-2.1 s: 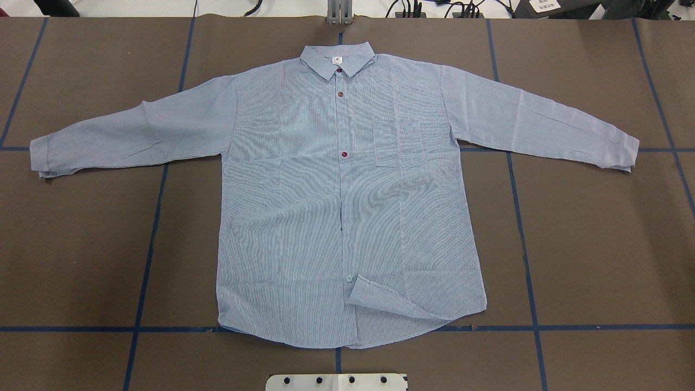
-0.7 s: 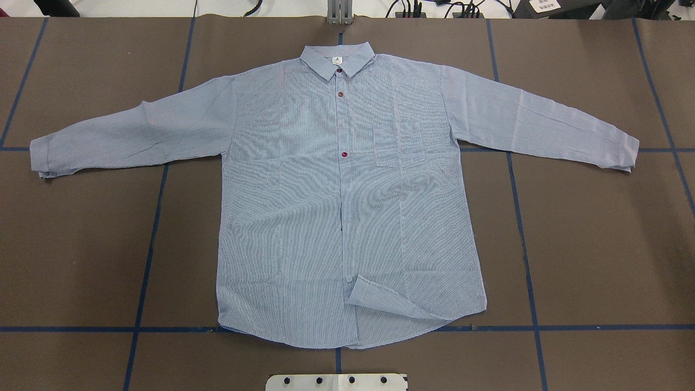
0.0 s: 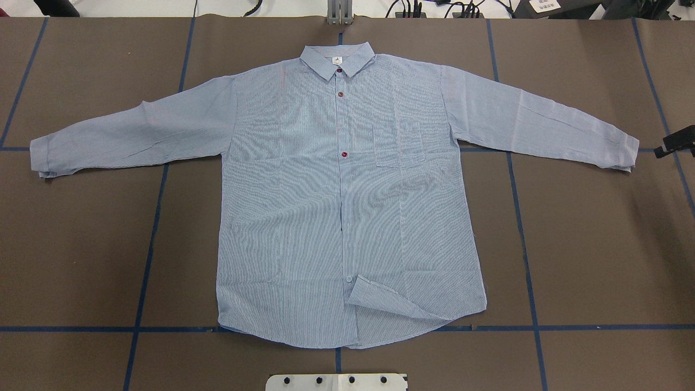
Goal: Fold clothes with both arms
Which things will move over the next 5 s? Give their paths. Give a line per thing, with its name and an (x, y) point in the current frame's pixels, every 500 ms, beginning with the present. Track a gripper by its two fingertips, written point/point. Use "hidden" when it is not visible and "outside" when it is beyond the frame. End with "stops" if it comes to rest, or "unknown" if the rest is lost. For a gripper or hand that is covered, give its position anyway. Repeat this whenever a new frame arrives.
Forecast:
robot's right gripper: (660, 154)/(693, 153) (628, 150)/(663, 150) (629, 158)/(654, 159) (621, 164)/(644, 164) (622, 166)/(640, 166) (625, 166)/(638, 166) (627, 167)/(639, 167) (629, 167)/(637, 167) (631, 159)/(631, 159) (621, 128)/(622, 128) (576, 99)/(577, 99)

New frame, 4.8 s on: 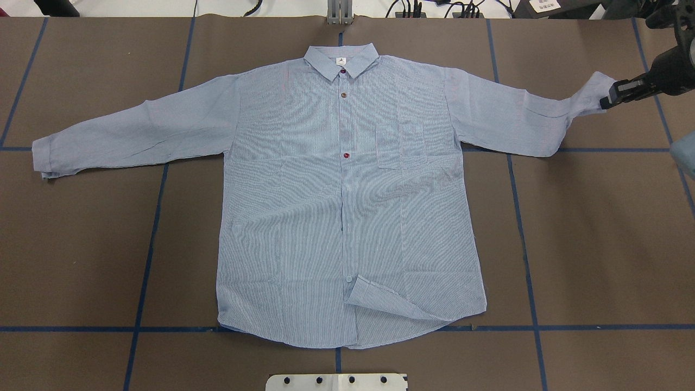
light blue striped shirt: (343, 186) (332, 188) (326, 190) stops
robot's left gripper: outside outside outside outside outside outside outside outside outside outside/(15, 122) outside/(31, 139)
robot's right gripper: (599, 105)/(600, 104) (507, 89)/(507, 89) (420, 67)/(421, 67) (373, 59)/(374, 58) (349, 73)/(350, 73) (322, 104)/(322, 104) (283, 127)/(292, 121) (261, 134)/(295, 115) (304, 117)/(345, 104) (420, 89)/(463, 83) (482, 91)/(526, 81)

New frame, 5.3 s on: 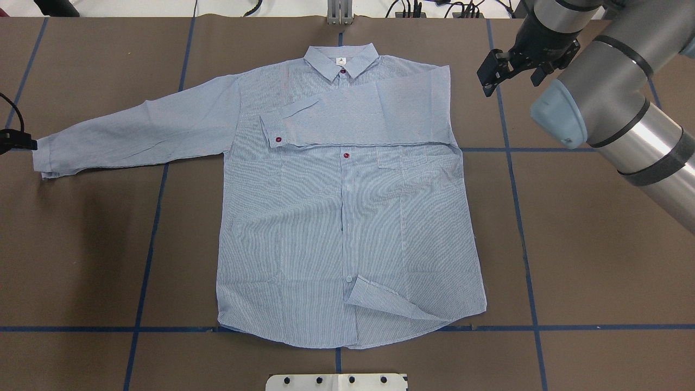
light blue striped shirt: (323, 192) (323, 192) (323, 192) (323, 192) (323, 192) (323, 192) (325, 192) (330, 192) (337, 195) (344, 198) (346, 198)
robot's left gripper: (4, 149)/(35, 147) (19, 160)/(48, 159) (25, 162)/(49, 162) (30, 163)/(46, 163) (36, 163)/(41, 163) (40, 159)/(41, 159) (48, 136)/(48, 136) (94, 87)/(95, 87) (201, 88)/(201, 88) (276, 96)/(276, 96) (307, 86)/(307, 86)
robot's right gripper: (487, 93)/(531, 84) (487, 95)/(530, 86) (485, 95)/(529, 86) (483, 94)/(527, 85) (483, 94)/(527, 85) (484, 94)/(528, 85) (490, 97)/(534, 88) (507, 103)/(551, 94) (522, 108)/(567, 100) (528, 112)/(573, 104) (530, 114)/(575, 106)

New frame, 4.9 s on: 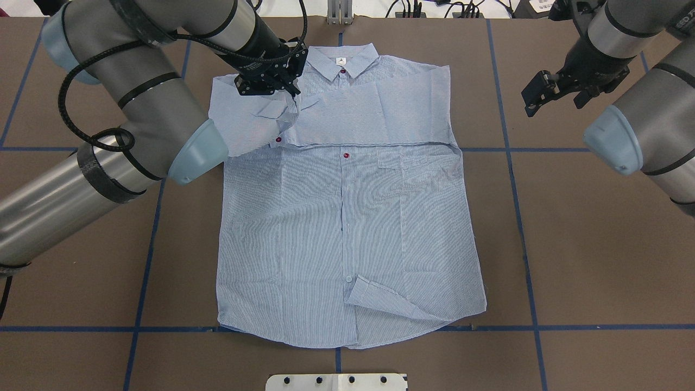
robot's left gripper: (296, 91)/(297, 91) (333, 89)/(333, 88) (347, 106)/(347, 106) (376, 147)/(376, 147) (394, 168)/(397, 166) (390, 169)/(418, 155) (354, 178)/(392, 160) (310, 183)/(352, 168) (265, 189)/(312, 177) (256, 191)/(303, 180) (255, 190)/(302, 179)
robot's right gripper: (529, 113)/(574, 105) (532, 115)/(577, 107) (531, 117)/(576, 110) (529, 118)/(574, 110) (528, 119)/(572, 111) (523, 121)/(567, 113) (506, 142)/(548, 136) (480, 191)/(523, 191) (464, 245)/(505, 245) (451, 288)/(491, 288) (463, 297)/(503, 298)

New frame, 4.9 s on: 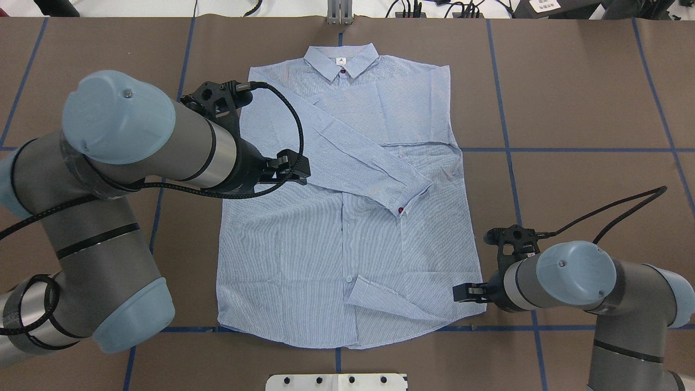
robot's left gripper: (255, 190)/(303, 179) (254, 188)/(301, 177) (251, 187)/(298, 176) (247, 184)/(294, 172) (245, 182)/(292, 170) stops
robot's right gripper: (460, 296)/(501, 296) (466, 299)/(500, 300) (472, 301)/(495, 301) (473, 304)/(493, 304) (473, 310)/(494, 310) (474, 315)/(492, 315) (476, 317)/(488, 317) (482, 315)/(482, 315) (482, 310)/(483, 310) (472, 310)/(494, 310) (465, 308)/(506, 308)

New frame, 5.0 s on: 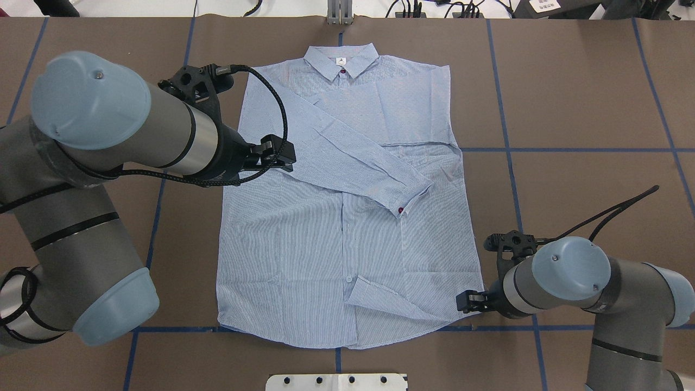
robot's left gripper: (241, 179)/(288, 166) (241, 179)/(288, 166) (240, 178)/(288, 166) (237, 180)/(285, 167) (235, 180)/(284, 167) (231, 182)/(280, 169) (208, 205)/(255, 193) (205, 274)/(251, 260) (202, 306)/(244, 288) (209, 303)/(237, 289) (214, 309)/(235, 299)
robot's right gripper: (465, 308)/(506, 308) (470, 307)/(500, 307) (472, 306)/(498, 307) (475, 307)/(492, 307) (479, 306)/(483, 306) (475, 303)/(476, 303) (472, 293)/(473, 293) (469, 279)/(469, 279) (465, 277)/(465, 277) stops

